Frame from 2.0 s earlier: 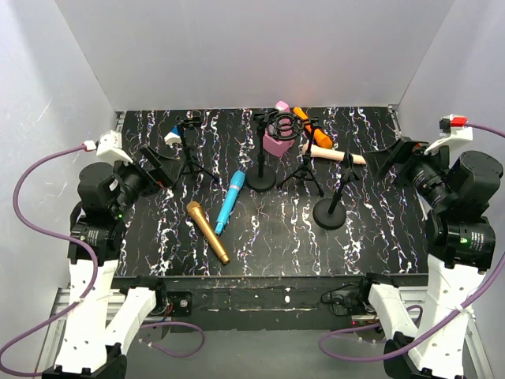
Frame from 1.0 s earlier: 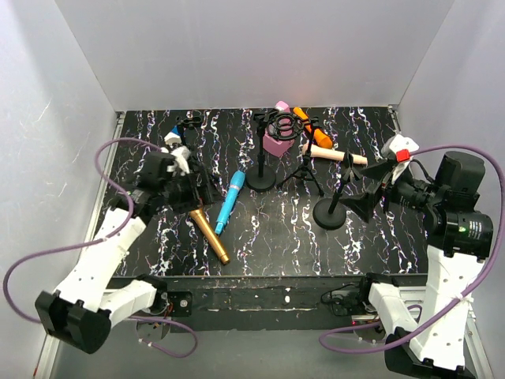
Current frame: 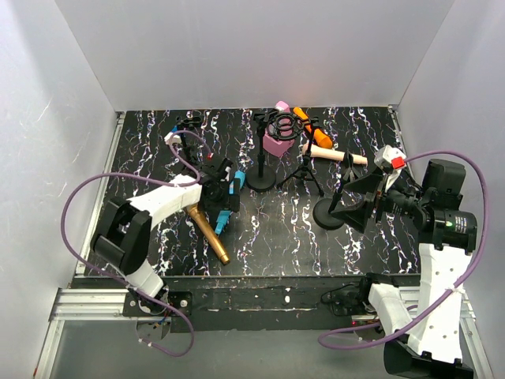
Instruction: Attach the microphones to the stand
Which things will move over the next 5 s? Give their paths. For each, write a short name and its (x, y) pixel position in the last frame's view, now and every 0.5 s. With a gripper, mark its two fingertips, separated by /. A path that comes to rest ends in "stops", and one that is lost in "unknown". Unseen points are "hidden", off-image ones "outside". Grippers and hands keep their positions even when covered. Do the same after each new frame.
blue microphone: (230, 202) (231, 201) (234, 197) (228, 170) (275, 144) (319, 141) (334, 133) (335, 128) (340, 126) (345, 126) (351, 125)
robot's left gripper: (213, 211)/(235, 211) (225, 210)/(233, 211) (228, 204)/(237, 205) (228, 185)/(236, 187) (281, 157)/(288, 160) (322, 154)/(329, 160) (334, 148)/(341, 153) (336, 145)/(343, 150) (339, 139)/(346, 144) (344, 135)/(350, 139) (354, 142)/(361, 146)
robot's right gripper: (331, 210)/(342, 186) (330, 210)/(341, 186) (330, 213)/(340, 189) (330, 220)/(338, 196) (328, 224)/(331, 200) (329, 224)/(330, 199) (332, 219)/(330, 195) (333, 214)/(331, 191) (334, 210)/(331, 188) (335, 183)/(336, 166) (333, 165)/(334, 158)

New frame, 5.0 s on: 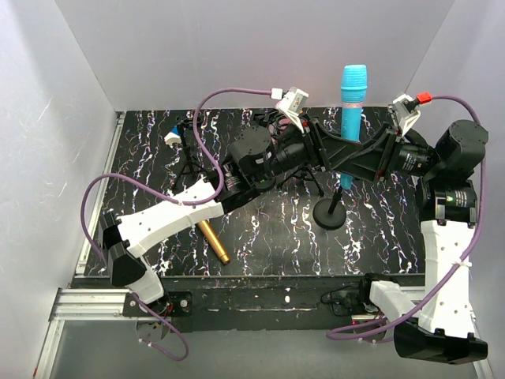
blue microphone: (351, 125) (348, 133) (346, 140) (346, 142) (343, 146) (343, 147) (331, 144) (263, 132) (222, 123) (227, 106) (190, 84)
robot's left gripper: (355, 141)/(362, 145) (353, 148)/(360, 151) (334, 154)/(353, 163) (330, 149)/(350, 159) (333, 123)/(353, 129) (353, 135)/(360, 138) (343, 133)/(350, 137) (275, 118)/(283, 124) (228, 111)/(239, 116) (226, 94)/(239, 98) (187, 75)/(199, 75)
robot's right gripper: (333, 164)/(334, 159) (331, 170)/(332, 166) (331, 178)/(331, 173) (332, 181)/(331, 175) (333, 187)/(331, 180) (332, 187)/(331, 180) (333, 192)/(330, 177) (339, 196)/(337, 174) (355, 154)/(363, 136) (354, 158)/(371, 139) (352, 161)/(368, 143)

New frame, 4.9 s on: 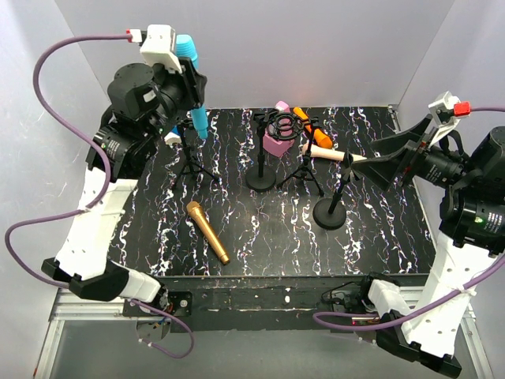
blue microphone: (193, 86) (167, 74) (188, 80) (188, 74) (194, 81) (196, 87) stops
robot's left gripper: (191, 76)/(204, 77) (166, 65)/(177, 63) (187, 72)/(197, 71) (187, 63)/(197, 63) (193, 74)/(202, 75) (198, 83)/(207, 87) (198, 85)/(207, 89) (198, 87)/(207, 91) (187, 94)/(213, 99) (160, 132)/(191, 138) (173, 159)/(197, 163)
robot's right gripper: (352, 161)/(368, 142) (351, 162)/(363, 143) (352, 157)/(362, 140) (352, 157)/(361, 140) (351, 159)/(360, 143) (350, 163)/(358, 147) (349, 165)/(357, 149) (348, 167)/(356, 151) (348, 170)/(355, 153) (344, 179)/(353, 160) (343, 183)/(352, 163)

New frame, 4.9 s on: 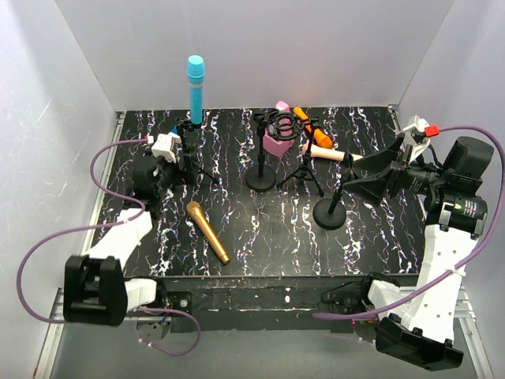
blue microphone: (196, 89) (196, 89) (193, 86) (135, 81) (122, 81) stops
gold microphone: (208, 231) (208, 231) (208, 231) (208, 231) (208, 231) (208, 231) (208, 231) (208, 231) (208, 231) (216, 211) (250, 181)
black tripod stand with clip: (189, 156) (189, 156) (189, 153) (140, 155) (135, 156) stops
robot's left gripper: (173, 161)/(198, 165) (180, 139)/(196, 142) (186, 133)/(188, 134) (136, 133)/(139, 133) (116, 134)/(134, 132) (102, 149)/(127, 133) (183, 195)/(205, 179) (191, 233)/(214, 218) (199, 233)/(214, 223) (203, 225)/(211, 221) (241, 172)/(249, 173)
robot's right gripper: (343, 183)/(352, 162) (343, 182)/(351, 162) (343, 182)/(351, 164) (342, 178)/(351, 161) (341, 178)/(349, 161) (340, 184)/(351, 165) (340, 189)/(357, 171) (340, 190)/(357, 174) (339, 191)/(356, 176) (339, 192)/(355, 176) (339, 187)/(351, 168)

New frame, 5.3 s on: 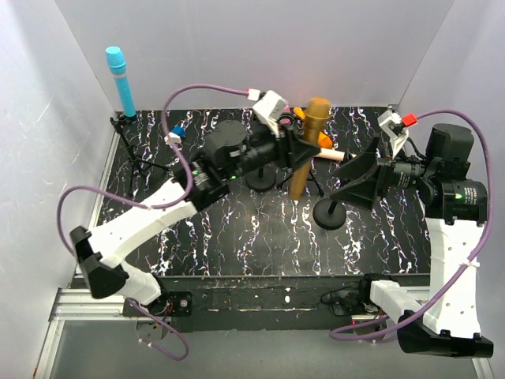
gold microphone: (308, 148) (334, 139) (342, 134) (344, 132) (340, 137) (335, 144) (335, 143) (334, 141) (304, 120) (277, 96) (281, 84)
robot's left gripper: (312, 141)/(319, 147) (343, 135)/(353, 140) (345, 127)/(355, 132) (349, 125)/(358, 129) (333, 128)/(360, 137) (319, 115)/(339, 124) (332, 128)/(345, 133) (336, 132)/(343, 134) (330, 132)/(336, 134) (276, 87)/(285, 90) (282, 82)/(292, 86)
robot's right gripper: (330, 193)/(332, 173) (327, 184)/(334, 166) (327, 169)/(340, 152) (328, 167)/(331, 160) (326, 173)/(329, 165) (325, 179)/(327, 171) (325, 179)/(327, 171) (325, 175)/(326, 168) (324, 179)/(327, 164) (333, 177)/(341, 160) (335, 177)/(345, 161)

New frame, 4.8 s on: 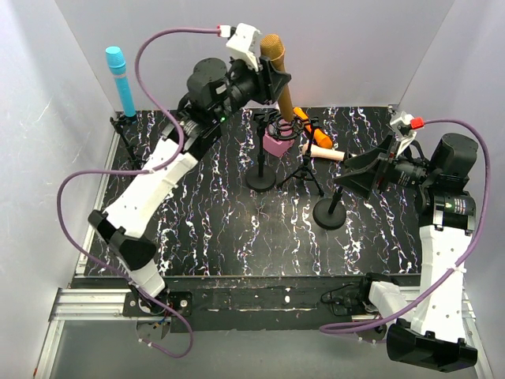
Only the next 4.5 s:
gold microphone: (279, 77) (284, 97) (285, 123) (285, 133) (285, 133) (285, 133) (285, 136) (284, 141) (264, 168) (244, 170)
black tripod stand with ring shock mount: (300, 153) (300, 153) (300, 153) (300, 153) (300, 153) (300, 153) (300, 155) (301, 159) (290, 178) (273, 184)
black round-base stand with clip: (335, 197) (335, 197) (335, 197) (335, 197) (335, 197) (335, 197) (335, 198) (335, 198) (335, 204) (322, 219)
robot's left gripper: (279, 71)/(289, 75) (283, 86)/(293, 90) (279, 115)/(293, 121) (251, 113)/(280, 122) (205, 179)/(230, 184) (207, 191)/(230, 194) (216, 191)/(238, 193) (223, 191)/(244, 194) (229, 188)/(247, 199) (224, 195)/(242, 207)
robot's right gripper: (334, 178)/(344, 162) (336, 176)/(346, 161) (337, 172)/(346, 157) (333, 157)/(342, 136) (321, 146)/(329, 124) (309, 139)/(315, 120) (306, 134)/(308, 122) (305, 137)/(306, 128) (277, 155)/(277, 147) (258, 155)/(259, 148)

